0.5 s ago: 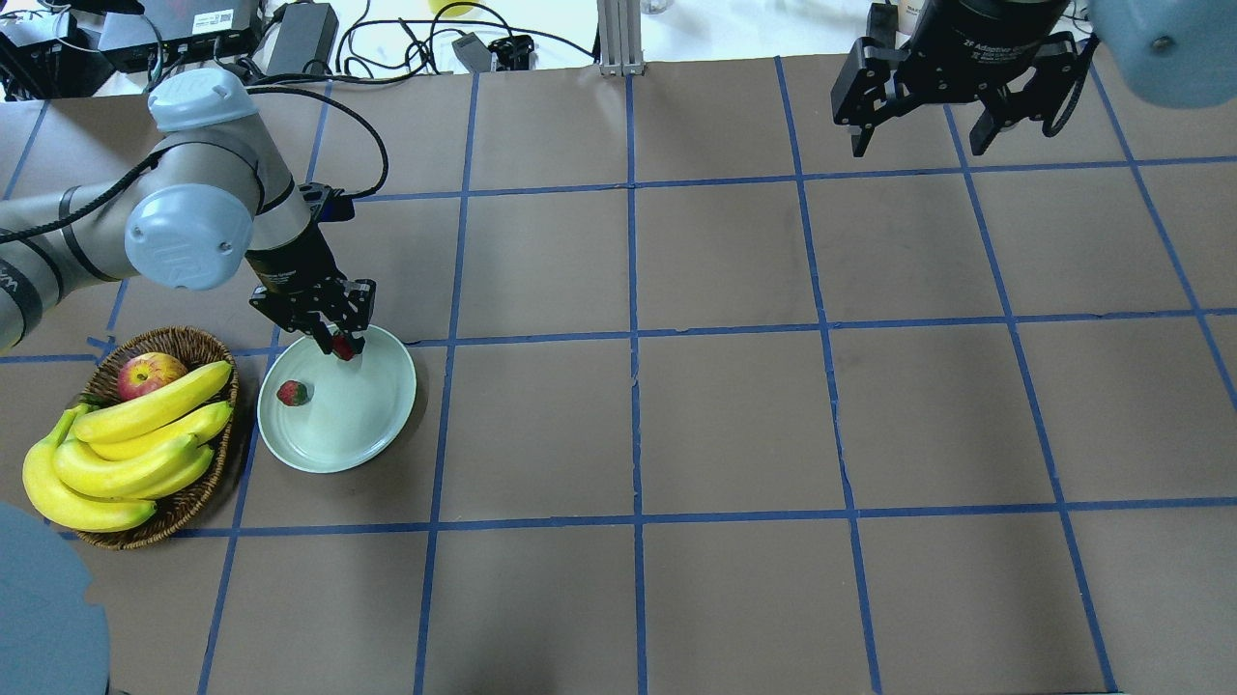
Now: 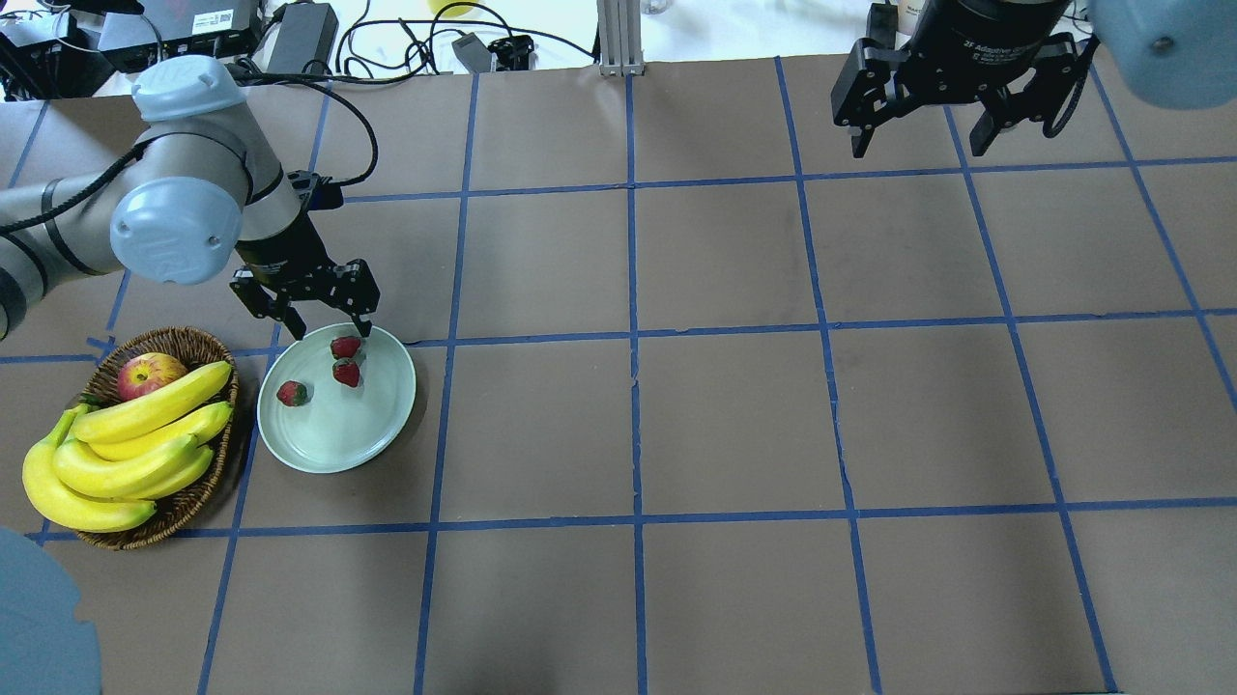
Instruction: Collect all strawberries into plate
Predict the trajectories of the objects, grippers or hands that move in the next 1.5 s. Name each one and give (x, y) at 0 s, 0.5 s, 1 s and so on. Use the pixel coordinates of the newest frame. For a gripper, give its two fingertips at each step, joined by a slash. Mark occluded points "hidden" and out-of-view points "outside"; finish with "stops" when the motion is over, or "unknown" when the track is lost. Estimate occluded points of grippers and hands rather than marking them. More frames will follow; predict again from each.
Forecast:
robot's left gripper: (280, 306)/(354, 298) (224, 186)/(312, 173) (212, 148)/(309, 137) (226, 177)/(324, 167)

